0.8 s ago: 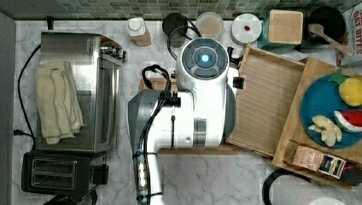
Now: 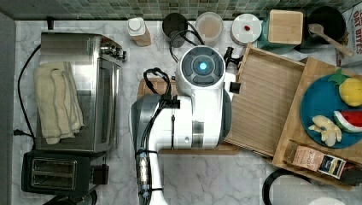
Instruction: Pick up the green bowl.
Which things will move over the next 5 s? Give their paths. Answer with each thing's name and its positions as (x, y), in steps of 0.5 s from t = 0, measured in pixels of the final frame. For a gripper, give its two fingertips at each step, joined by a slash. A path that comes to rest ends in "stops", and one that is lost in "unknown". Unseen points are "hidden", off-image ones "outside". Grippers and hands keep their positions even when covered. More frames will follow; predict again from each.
gripper: (193, 96)/(190, 91) (182, 109)/(180, 104) (177, 131)/(167, 111) (176, 136)/(165, 114) (176, 135)/(167, 112) (176, 136)/(167, 115) (177, 143)/(170, 124) (175, 135)/(171, 126) (173, 129)/(171, 125) (174, 131)/(172, 126) (174, 141)/(173, 137)

